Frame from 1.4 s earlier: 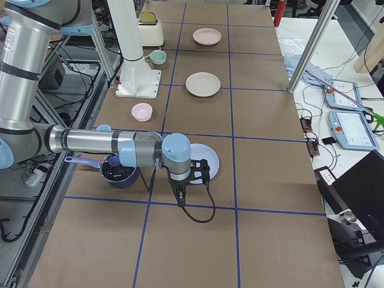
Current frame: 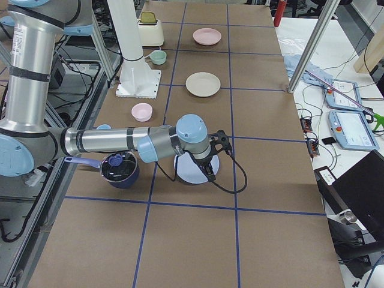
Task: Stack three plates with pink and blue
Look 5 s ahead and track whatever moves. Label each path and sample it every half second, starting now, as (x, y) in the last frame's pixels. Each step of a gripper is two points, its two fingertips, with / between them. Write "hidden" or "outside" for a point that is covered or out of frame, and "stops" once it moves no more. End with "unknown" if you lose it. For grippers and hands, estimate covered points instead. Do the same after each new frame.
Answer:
pink plate: (207, 37) (207, 37) (207, 37) (207, 37) (206, 37) (205, 37) (210, 37) (215, 50) (214, 62) (210, 71) (206, 79)
robot's left gripper: outside outside/(217, 5) (214, 15)/(210, 19) (209, 26)/(207, 30) (208, 32)/(207, 34) (207, 33)/(207, 33) (211, 32)/(211, 32) (217, 42)/(217, 42) (208, 60)/(208, 60) (204, 68)/(204, 69) (204, 71)/(204, 71)
robot's right gripper: (203, 157)/(211, 176) (208, 149)/(214, 167) stops

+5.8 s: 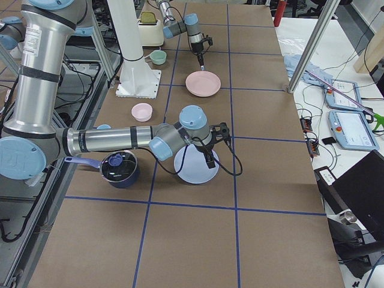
light blue plate: (197, 163) (197, 163) (197, 163) (197, 163) (197, 163) (206, 139) (215, 115) (216, 98) (208, 88) (202, 80) (203, 82)
robot's left gripper: (201, 71)/(202, 72) (206, 56)/(204, 60) (210, 40)/(207, 44) (211, 38)/(207, 43) (211, 38)/(207, 43) (211, 38)/(207, 43) (218, 25)/(213, 30) (224, 2)/(218, 9) stops
robot's right gripper: (208, 147)/(213, 164) (207, 148)/(211, 166) (202, 159)/(205, 176) (197, 171)/(199, 188) (196, 181)/(196, 187) (200, 174)/(200, 175) (215, 141)/(215, 142) (220, 103)/(221, 103) (208, 89)/(208, 90) (203, 89)/(203, 90) (202, 91)/(202, 92)

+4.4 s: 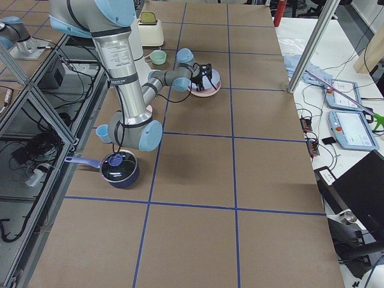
robot's left gripper: outside/(218, 6) outside/(218, 6) outside/(217, 6) outside/(216, 6) outside/(214, 1) outside/(207, 2) stops
robot's right gripper: (203, 89)/(203, 90) (202, 91)/(202, 92) (203, 89)/(203, 94) (210, 85)/(210, 96) (226, 95)/(230, 107) (230, 123)/(237, 137) (209, 161)/(214, 179) (200, 175)/(202, 195) stops

